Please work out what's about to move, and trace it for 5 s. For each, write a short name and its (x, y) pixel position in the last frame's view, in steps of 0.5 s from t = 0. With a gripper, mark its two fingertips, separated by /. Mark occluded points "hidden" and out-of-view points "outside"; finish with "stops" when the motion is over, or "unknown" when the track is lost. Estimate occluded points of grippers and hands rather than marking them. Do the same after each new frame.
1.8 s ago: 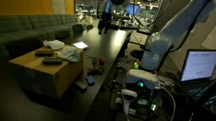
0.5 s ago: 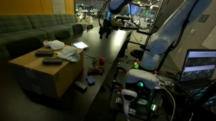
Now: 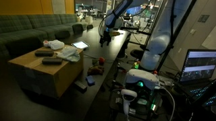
red and green plush toy: (99, 62) (99, 62) (99, 62) (99, 62) (98, 62) (97, 62) (97, 62) (96, 60) (94, 53) (90, 46) (82, 38)
gripper: (107, 45)/(102, 47) (105, 51)/(100, 53) (104, 53)/(99, 55) (104, 55)/(99, 57) (104, 57)/(99, 60) (102, 59)/(98, 61) (99, 60)/(98, 61) (98, 57)/(98, 57) (96, 51)/(96, 51) (93, 45)/(92, 45) (84, 34)/(83, 35)

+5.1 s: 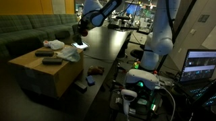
red and green plush toy: (80, 37) (66, 35) (57, 43) (56, 48) stops
crumpled white cloth: (70, 54) (70, 54) (70, 54) (70, 54) (70, 54) (70, 54) (70, 54) (69, 54) (69, 55) (70, 54) (75, 50)
gripper: (82, 33)/(81, 34) (66, 30)/(65, 31) (58, 38)/(57, 38) (59, 45)/(58, 46) (60, 42)/(55, 45) (62, 37)/(57, 41) (72, 43)/(68, 48) (73, 48)/(70, 54) (73, 53)/(71, 57) (72, 54)/(71, 56) (77, 48)/(77, 49)

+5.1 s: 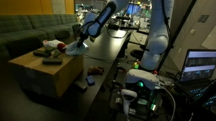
crumpled white cloth: (76, 49) (90, 48) (98, 53) (98, 59) (97, 61) stops
gripper: (79, 47)/(78, 48) (93, 45)/(92, 45) (101, 51)/(100, 52) (99, 56)/(98, 57) (99, 53)/(94, 55) (92, 44)/(86, 46) (79, 33)/(72, 37) (64, 29)/(56, 33) (57, 30)/(50, 34) (58, 35)/(52, 39) (59, 39)/(53, 43)

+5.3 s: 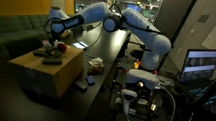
white plastic bag with red print: (54, 44) (53, 44) (53, 44) (53, 39) (53, 33) (60, 25) (72, 25) (83, 30) (90, 38) (94, 50) (92, 58)
gripper: (59, 41)/(53, 45) (61, 43)/(56, 48) (59, 44)/(57, 45) (57, 42)/(56, 43) (58, 35)/(57, 35) (64, 26)/(64, 27) (76, 25)/(76, 26) (87, 30)/(86, 30) (94, 39)/(94, 39) (98, 51)/(98, 51) (96, 60)/(95, 61)

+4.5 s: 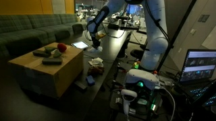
white plastic bag with red print: (94, 50) (92, 57) (90, 65) (88, 67) (88, 68) stops
gripper: (98, 50)/(98, 50) (96, 60)/(96, 60) (93, 65)/(93, 65) (91, 66)/(91, 67) (91, 65)/(90, 67) (92, 64)/(90, 67) (96, 61)/(94, 65) (99, 62)/(97, 66) (100, 67)/(98, 71) (99, 70)/(97, 74) (98, 70)/(96, 74)

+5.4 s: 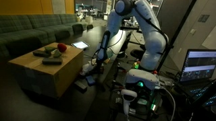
white plastic bag with red print: (87, 69) (87, 69) (87, 69) (87, 69) (86, 69) (86, 69) (85, 69) (84, 69) (84, 70) (88, 71) (90, 72)
brown plush animal: (96, 70) (96, 70) (96, 70) (95, 70) (95, 70) (95, 69) (94, 67) (93, 62) (93, 55) (89, 45) (84, 40)
gripper: (99, 69)/(96, 73) (99, 66)/(96, 70) (99, 66)/(96, 69) (99, 67)/(97, 70) (98, 68)/(96, 71) (97, 70)/(96, 71) (96, 69)/(96, 69) (95, 64)/(95, 64) (94, 56)/(94, 56) (91, 45)/(90, 46) (83, 39)/(83, 40)

